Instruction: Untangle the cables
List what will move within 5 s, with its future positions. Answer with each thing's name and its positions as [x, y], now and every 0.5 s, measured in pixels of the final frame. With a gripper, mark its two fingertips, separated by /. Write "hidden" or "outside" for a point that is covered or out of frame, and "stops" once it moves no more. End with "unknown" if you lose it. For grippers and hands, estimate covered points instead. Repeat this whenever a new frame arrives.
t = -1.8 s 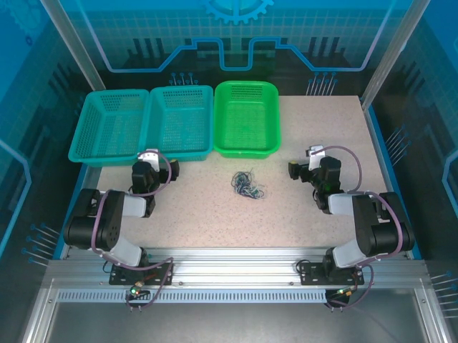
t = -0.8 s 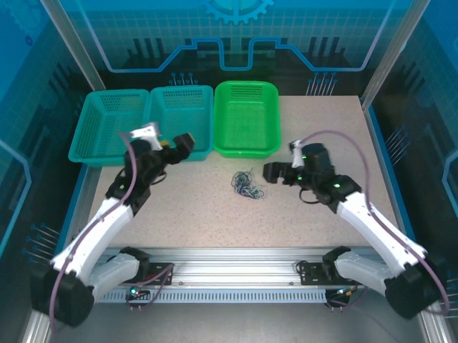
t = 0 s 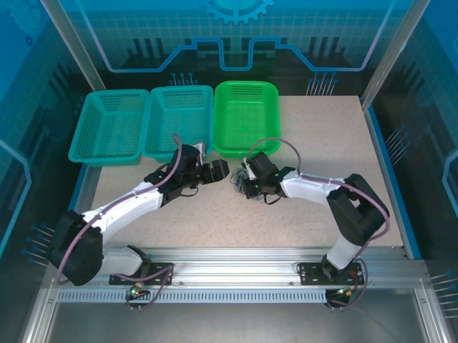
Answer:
black cable: [245, 184] [238, 188] [232, 189] [232, 190] [243, 191] [250, 191] [255, 190] [257, 185] [264, 188] [260, 194] [256, 186]
black cable: [245, 185] [238, 189] [233, 191] [233, 191] [247, 196] [257, 198] [265, 199] [269, 193] [270, 192] [270, 196] [280, 192]
black cable: [246, 186] [239, 191] [234, 192] [234, 193] [248, 198] [258, 200] [267, 202] [271, 196] [272, 194] [272, 198] [280, 194]
white cable: [246, 186] [240, 191] [235, 192] [235, 193] [249, 198] [259, 200] [267, 202] [271, 195] [271, 192] [271, 195] [280, 191]
green cable: [247, 187] [240, 191] [235, 193] [235, 194] [249, 198] [259, 201] [267, 203] [272, 197] [273, 194] [273, 198] [282, 193]
robot's left gripper: [209, 172]/[226, 168] [208, 174]/[224, 170] [225, 164]/[236, 165] [239, 172]/[239, 172] [228, 149]/[228, 149] [235, 156]/[235, 156] [220, 155]/[220, 155] [186, 173]/[192, 171] [227, 170]/[237, 188] [238, 178]/[241, 193] [227, 170]/[227, 170]
robot's right gripper: [247, 188]/[248, 187] [248, 195]/[249, 194] [244, 200]/[244, 199] [244, 198]/[244, 197] [258, 207]/[260, 206] [252, 195]/[267, 185] [255, 186]/[255, 186] [268, 182]/[268, 182] [262, 177]/[262, 177] [259, 184]/[259, 184] [273, 173]/[274, 173]

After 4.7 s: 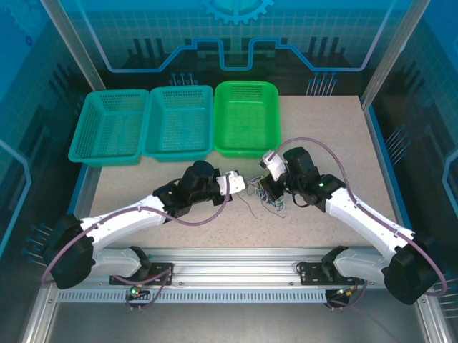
black cable: [257, 195] [256, 180] [246, 182] [239, 182] [228, 166] [235, 174] [241, 181] [232, 171] [199, 134] [166, 97] [135, 85]
black cable: [270, 196] [286, 189] [269, 194] [251, 192] [276, 177] [274, 172] [272, 167] [275, 167] [286, 173] [296, 180] [302, 183]
black cable: [272, 197] [286, 191] [270, 195] hidden [277, 177] [275, 172] [273, 166] [277, 166] [288, 174] [300, 181] [306, 186]
white cable: [271, 195] [286, 189] [273, 195] hidden [276, 176] [274, 170] [272, 164] [276, 164] [288, 171] [299, 179] [307, 184]
green cable: [273, 197] [287, 190] [275, 197] hidden [278, 178] [276, 171] [274, 165] [278, 164] [290, 172] [302, 180] [310, 185]
robot's left gripper: [239, 181]/[239, 182] [211, 157]/[212, 157] [220, 162]/[220, 162] [216, 160]/[217, 160] [164, 149]/[165, 149] [185, 166]/[198, 172] [241, 161]/[251, 176] [247, 162]/[247, 162] [216, 144]/[217, 145] [186, 76]/[186, 76] [121, 39]/[121, 39]
robot's right gripper: [262, 180]/[262, 180] [300, 184]/[300, 184] [270, 181]/[282, 178] [245, 191]/[254, 186] [281, 183]/[283, 183] [284, 168]/[285, 168] [279, 169]/[279, 169] [295, 166]/[296, 166] [324, 183]/[324, 183] [312, 175]/[312, 175] [319, 189]/[319, 189]

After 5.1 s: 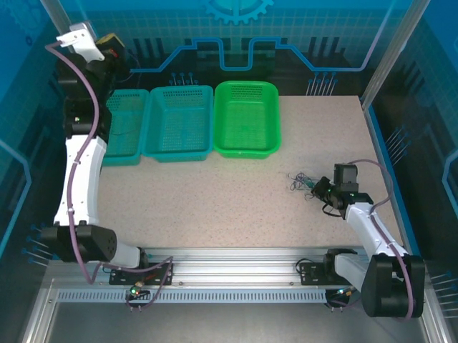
black cable: [129, 89] [113, 99] [127, 121] [127, 125] [127, 128] stops
black cable: [303, 183] [301, 183] [298, 184] [289, 185] [281, 186] [274, 187] [270, 188] [266, 189] [260, 187] [255, 175] [243, 165]
black cable: [306, 186] [305, 187] [303, 188] [296, 190] [288, 192] [282, 194] [278, 195] [273, 197] [276, 194] [272, 194] [277, 194]
white cable: [307, 184] [306, 184] [303, 184] [294, 185] [285, 186] [278, 187] [273, 187] [268, 188] [270, 186] [277, 188] [282, 187]
green cable: [311, 185] [309, 185] [306, 186] [296, 187] [287, 187] [280, 188] [274, 188] [268, 187] [270, 186] [278, 188] [284, 187]
robot's left gripper: [113, 36]/[113, 36] [77, 39]/[77, 39] [87, 71]/[89, 70] [94, 82]/[108, 72] [143, 105]/[153, 101] [138, 133]/[150, 123] [185, 128]/[197, 121] [249, 173]/[256, 188] [268, 178]/[268, 178] [253, 155]/[253, 155] [236, 145]/[236, 145]
robot's right gripper: [318, 188]/[319, 188] [316, 186]/[316, 186] [311, 187]/[311, 187] [309, 183]/[309, 183] [290, 182]/[291, 182] [285, 184]/[285, 184] [283, 181]/[284, 181] [273, 181]/[273, 181] [271, 180]/[272, 180] [293, 191]/[295, 191] [285, 184]/[294, 185]

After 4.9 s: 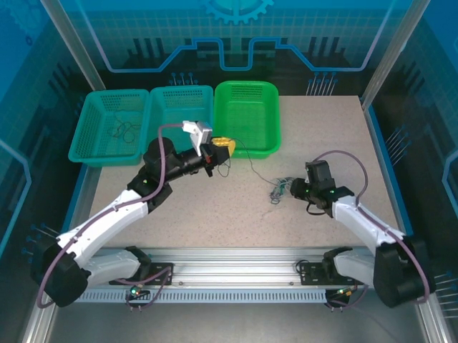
black cable: [244, 164] [239, 171] [188, 159] [190, 167] [155, 93] [117, 101] [119, 132] [121, 138] stops
black cable: [278, 194] [275, 194] [296, 198] [290, 177] [289, 181] [290, 182] [286, 181] [277, 183] [271, 185] stops
white cable: [283, 186] [277, 189] [298, 194] [286, 163] [284, 168] [284, 169] [277, 166] [265, 166] [259, 165] [260, 169] [256, 170]
green cable: [285, 186] [279, 187] [298, 191] [292, 162] [290, 166] [290, 168] [284, 166] [273, 165] [265, 164] [260, 168] [258, 168]
robot's left gripper: [234, 143]/[234, 143] [236, 150]/[236, 150] [188, 140]/[188, 140] [202, 163]/[202, 164] [156, 65]/[157, 65] [100, 68]/[100, 67] [108, 84]/[123, 72] [237, 140]/[248, 159] [251, 154]/[258, 177] [248, 158]/[248, 159] [247, 160]/[247, 161]
robot's right gripper: [294, 187]/[301, 188] [273, 180]/[283, 183] [302, 190]/[303, 190] [288, 168]/[289, 168] [286, 175]/[287, 175] [288, 175]/[289, 176] [284, 173]/[285, 173] [271, 166]/[272, 165] [264, 169]/[264, 169] [275, 182]/[276, 182] [279, 189]/[288, 188]

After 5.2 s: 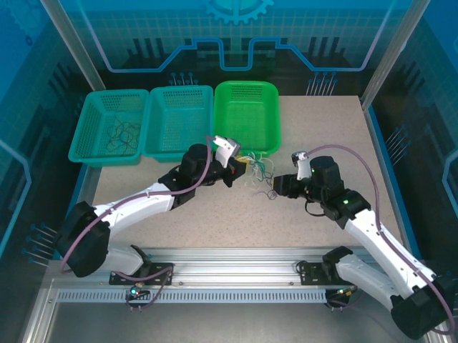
black cable: [269, 188] [266, 191] [270, 187] [285, 176] [274, 176] [262, 175] [223, 150] [177, 120] [133, 120] [126, 131] [125, 133]
white cable: [255, 169] [255, 170] [250, 168] [231, 161] [230, 176] [228, 192] [228, 195] stops
green cable: [259, 166] [258, 167] [254, 166] [239, 163] [237, 179] [236, 195] stops
robot's left gripper: [248, 161]/[248, 162] [248, 162]/[249, 163] [248, 162]/[248, 162] [219, 161]/[220, 161] [224, 179]/[238, 187] [241, 156]/[253, 183] [260, 169]/[260, 169] [209, 109]/[210, 110] [122, 89]/[123, 89] [105, 102]/[120, 91] [195, 138]/[210, 140]
robot's right gripper: [274, 180]/[282, 179] [267, 183]/[276, 183] [267, 189]/[268, 189] [325, 187]/[325, 187] [317, 164]/[317, 164] [279, 167]/[280, 167] [268, 171]/[268, 171] [269, 171]/[278, 164] [269, 169]/[283, 162] [269, 168]/[285, 162] [250, 178]/[266, 176]

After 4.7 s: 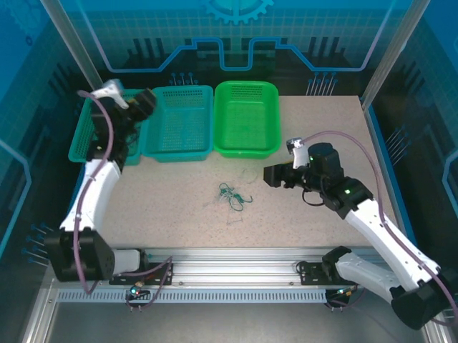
white cable: [230, 196] [230, 196] [230, 196] [242, 191] [258, 181] [265, 177] [267, 175] [266, 174] [269, 164] [253, 142] [203, 132]
green cable: [234, 197] [234, 197] [234, 197] [245, 188] [263, 178] [269, 174] [272, 171] [273, 172] [284, 169] [329, 187] [335, 190]
robot's left gripper: [134, 101]/[148, 93] [214, 161]/[228, 167] [212, 184]/[226, 190] [206, 172]/[220, 179] [232, 176]/[240, 189] [243, 159]/[251, 177] [244, 161]/[250, 177] [245, 152]/[251, 173] [247, 156]/[247, 156] [226, 134]/[226, 134] [188, 119]/[189, 120]
robot's right gripper: [264, 170]/[280, 166] [242, 188]/[258, 185] [230, 197]/[238, 195] [252, 192]/[252, 191] [276, 176]/[276, 176] [278, 177]/[278, 177] [280, 171]/[280, 171] [281, 172]/[281, 172] [291, 170]/[291, 170] [331, 192]/[331, 192] [341, 192]/[341, 192]

